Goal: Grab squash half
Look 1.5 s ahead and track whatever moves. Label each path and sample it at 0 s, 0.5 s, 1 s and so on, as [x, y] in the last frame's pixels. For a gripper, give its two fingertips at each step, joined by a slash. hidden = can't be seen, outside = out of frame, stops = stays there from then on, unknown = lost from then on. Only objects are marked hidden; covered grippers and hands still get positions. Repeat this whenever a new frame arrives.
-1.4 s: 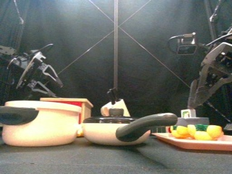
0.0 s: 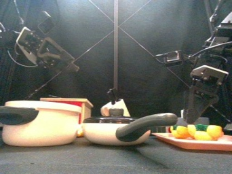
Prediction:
yellow squash half: [180, 132] [180, 132] [177, 132] [172, 121]
left gripper: [78, 69]/[74, 70] [90, 79]/[85, 81] [90, 82]/[85, 83] [90, 83]/[84, 84]
right gripper: [189, 124]/[186, 122] [186, 134]/[182, 130] [185, 139]/[181, 134] [180, 130]/[176, 126]

